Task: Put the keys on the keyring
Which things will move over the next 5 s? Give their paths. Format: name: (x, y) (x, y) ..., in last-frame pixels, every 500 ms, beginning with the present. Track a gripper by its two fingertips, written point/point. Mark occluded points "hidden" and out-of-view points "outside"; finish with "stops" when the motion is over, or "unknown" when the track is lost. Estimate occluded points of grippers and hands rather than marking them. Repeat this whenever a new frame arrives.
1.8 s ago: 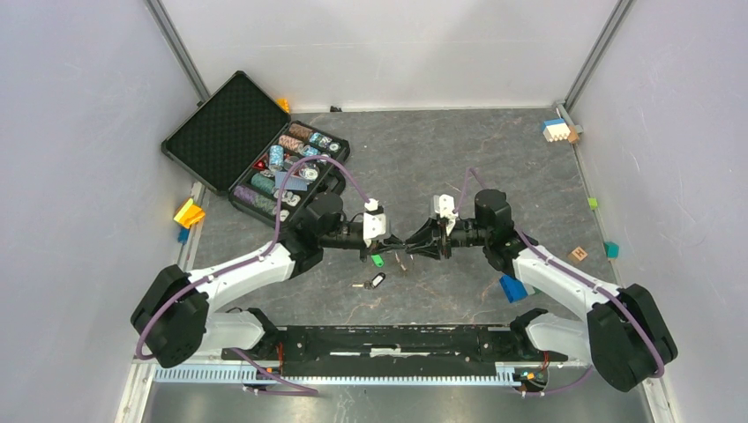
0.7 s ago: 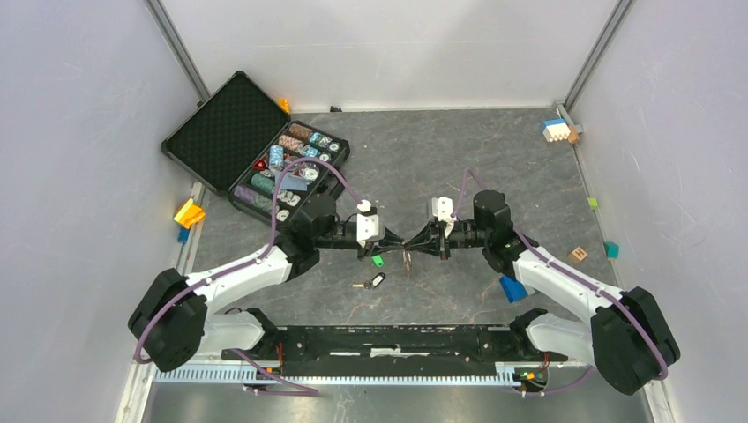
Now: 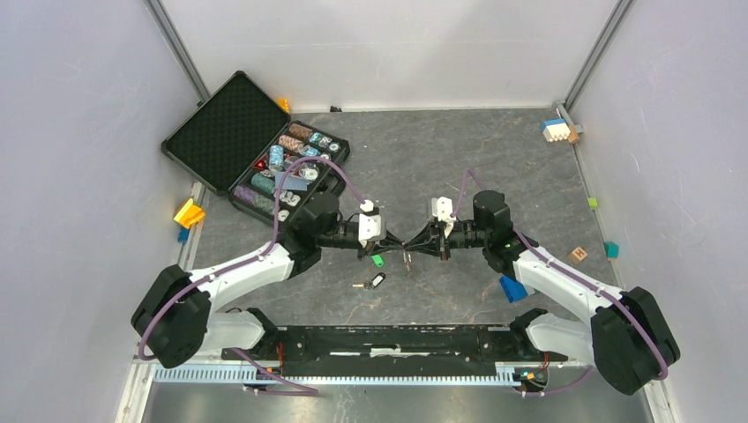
metal keyring with clips: (407, 257) (406, 256) (402, 249) (375, 231) (348, 212) (333, 223) (331, 228) (330, 229) (330, 228) (342, 232) (359, 237)
key with green tag: (378, 258) (378, 258) (378, 258) (378, 258) (378, 258) (378, 258) (378, 258) (378, 258) (378, 258) (383, 249) (390, 237)
robot's left gripper: (404, 244)/(404, 246) (404, 245)/(404, 245) (399, 240)/(399, 240) (367, 211)/(367, 211) (339, 196)/(339, 196) (326, 206)/(326, 206) (327, 212)/(327, 212) (325, 213)/(325, 213) (324, 212)/(324, 212) (327, 213)/(327, 213) (351, 221)/(351, 221)
robot's right gripper: (404, 246)/(404, 246) (404, 247)/(404, 247) (407, 252)/(408, 234) (407, 244)/(409, 225) (392, 262)/(392, 247) (377, 250)/(374, 238) (378, 257)/(374, 249) (374, 256)/(370, 250) (372, 255)/(370, 252) (371, 253)/(371, 253) (385, 228)/(385, 228)

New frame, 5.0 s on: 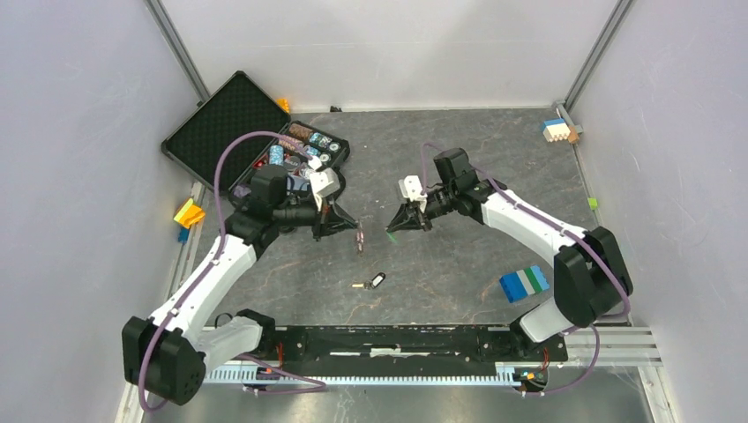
metal keyring with clips: (360, 237) (388, 238) (400, 251) stops
robot's left gripper: (357, 224)/(357, 224) (382, 223)/(382, 223) (391, 228)/(391, 228) stops
robot's right gripper: (386, 230)/(386, 230) (394, 233)/(394, 233) (398, 230)/(398, 230) stops

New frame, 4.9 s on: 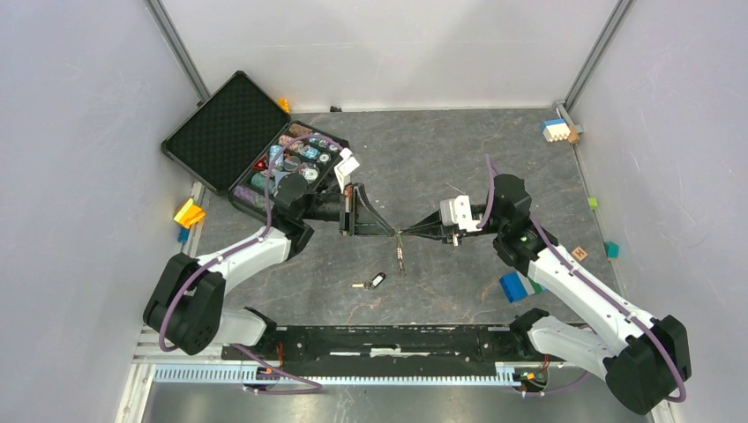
robot's right gripper: (401, 230)/(401, 230) (401, 231)/(401, 231) (401, 231)/(401, 231) (401, 231)/(401, 231) (400, 229)/(400, 229) (399, 229)/(399, 229) (398, 229)/(398, 229) (395, 232)/(393, 220) (408, 224)/(409, 203) (398, 241)/(398, 220) (394, 245)/(391, 228)

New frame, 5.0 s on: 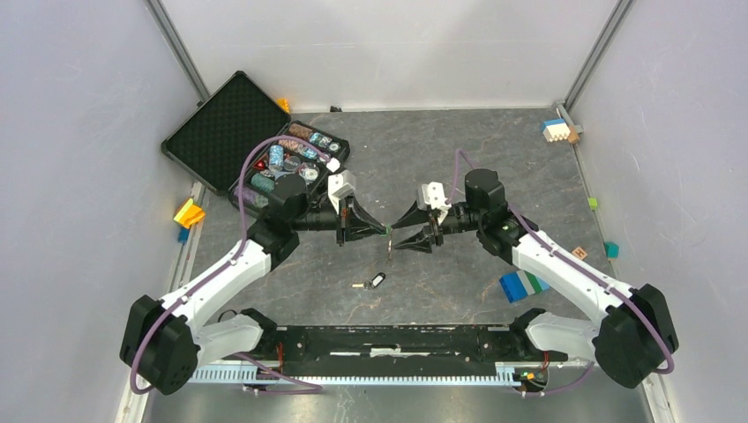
metal keyring with clips: (389, 244) (388, 246) (388, 239) (387, 233) (393, 227) (400, 221) (403, 218) (402, 218) (402, 219) (398, 224) (395, 235)
robot's left gripper: (386, 229)/(386, 229) (385, 235)/(385, 235) (386, 226)/(386, 226) (387, 224)/(387, 224) (387, 226)/(387, 226) (384, 220)/(388, 232) (388, 226)/(391, 247) (399, 221)/(401, 240) (399, 226)/(399, 226) (391, 229)/(391, 229) (383, 234)/(383, 234)
robot's right gripper: (394, 245)/(392, 227) (390, 246)/(388, 234) (390, 241)/(389, 229) (388, 234)/(388, 227) (389, 227)/(389, 227) (400, 223)/(400, 223) (405, 220)/(405, 220) (403, 220)/(403, 220) (404, 222)/(404, 222) (401, 225)/(401, 225) (396, 235)/(396, 235)

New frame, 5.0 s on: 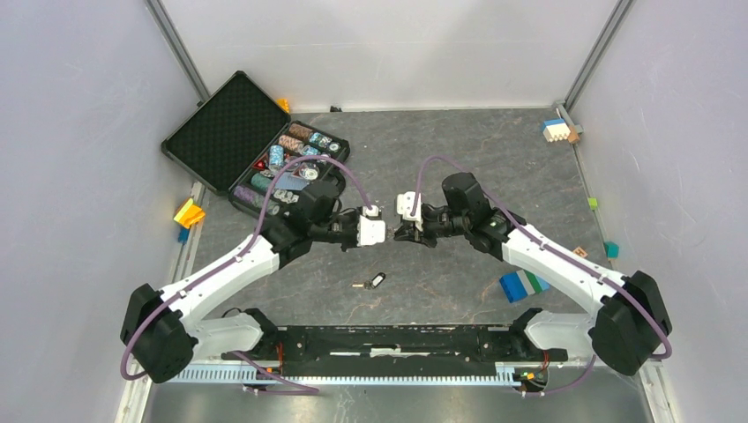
metal keyring with clips: (395, 235) (396, 236) (397, 237) (400, 236) (401, 238) (400, 238) (404, 237) (407, 236) (411, 229) (408, 245) (401, 263)
key with green tag: hidden hidden (388, 236) hidden hidden hidden hidden hidden hidden (406, 256) (397, 278)
robot's left gripper: (383, 234)/(383, 234) (382, 235)/(382, 236) (377, 229)/(376, 242) (391, 224)/(394, 252) (398, 231)/(399, 238) (395, 235)/(395, 235) (392, 234)/(392, 234) (386, 231)/(386, 231) (390, 216)/(390, 216) (371, 245)/(371, 245) (347, 233)/(348, 237)
robot's right gripper: (396, 235)/(396, 235) (396, 245)/(396, 245) (399, 237)/(399, 237) (403, 235)/(403, 235) (403, 236)/(403, 236) (405, 236)/(405, 236) (406, 236)/(406, 236) (407, 236)/(407, 236) (407, 224)/(407, 224) (408, 246)/(408, 246) (399, 269)/(401, 262)

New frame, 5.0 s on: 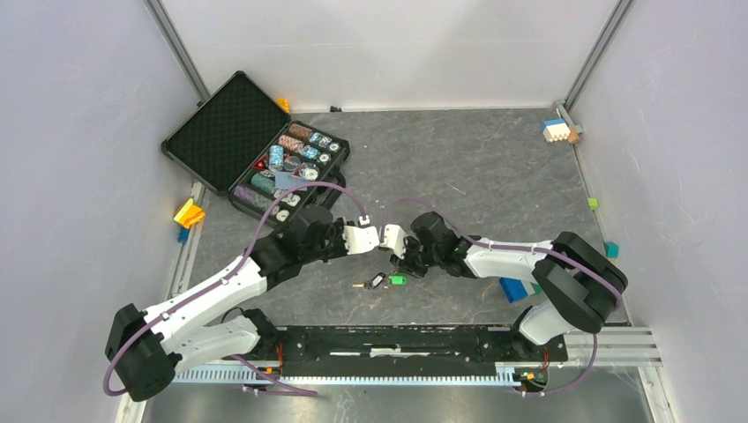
metal keyring with clips: (401, 264) (405, 255) (408, 251) (408, 252) (408, 252) (407, 249) (404, 246) stops
robot's left gripper: (347, 233)/(348, 237) (342, 227)/(347, 240) (328, 214)/(340, 234) (323, 214)/(338, 235) (323, 214)/(339, 235) (327, 215)/(342, 237) (348, 211)/(359, 234) (330, 215)/(345, 238) (323, 227)/(338, 249) (323, 227)/(338, 250) (330, 224)/(344, 247)
robot's right gripper: (399, 268)/(401, 261) (406, 250)/(410, 240) (401, 235)/(406, 223) (394, 240)/(399, 230) (393, 237)/(395, 232) (394, 233)/(394, 233) (390, 218)/(390, 218) (384, 238)/(387, 230) (384, 233)/(387, 227) (386, 231)/(386, 230) (390, 226)/(390, 226)

